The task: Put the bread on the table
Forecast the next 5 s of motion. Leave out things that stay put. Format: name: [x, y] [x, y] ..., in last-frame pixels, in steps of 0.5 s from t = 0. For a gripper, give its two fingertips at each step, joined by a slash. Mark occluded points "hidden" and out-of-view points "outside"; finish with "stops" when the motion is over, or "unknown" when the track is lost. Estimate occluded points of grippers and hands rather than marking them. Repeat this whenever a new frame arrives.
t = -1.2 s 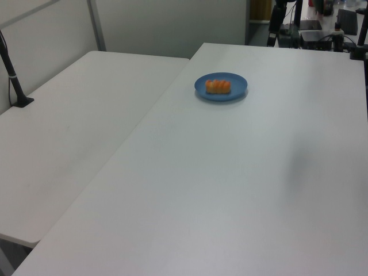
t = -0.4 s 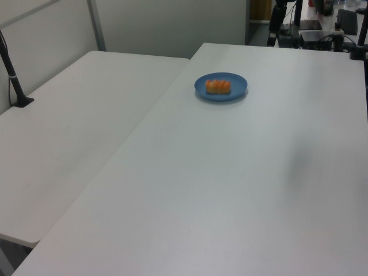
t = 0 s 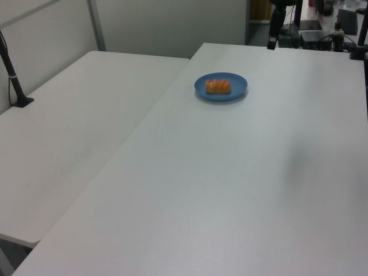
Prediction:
orange bread loaf: [218, 87] [218, 87] [218, 87] [218, 87] [218, 87] [218, 87] [218, 87] [217, 85] [226, 54] [257, 38] [286, 39]
gripper: [274, 39]/[271, 48] [264, 48]/[260, 58] [250, 34]/[246, 43] [235, 38]/[230, 47] [226, 58]/[220, 69] [223, 74]/[218, 87] [222, 82]/[219, 92] [221, 83]/[219, 89] [226, 52]/[224, 57] [262, 33]/[261, 38] [289, 40]/[288, 45]

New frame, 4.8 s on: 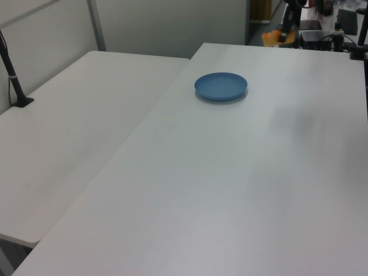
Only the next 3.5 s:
orange bread loaf: [278, 38] [303, 42] [312, 60] [307, 75] [307, 78] stops
gripper: [282, 37]/[281, 41] [309, 38]/[308, 42] [315, 58]/[314, 63] [310, 75]/[309, 81] [310, 74]/[308, 84] [309, 50]/[305, 60] [296, 24]/[288, 32] [286, 24]/[274, 29]

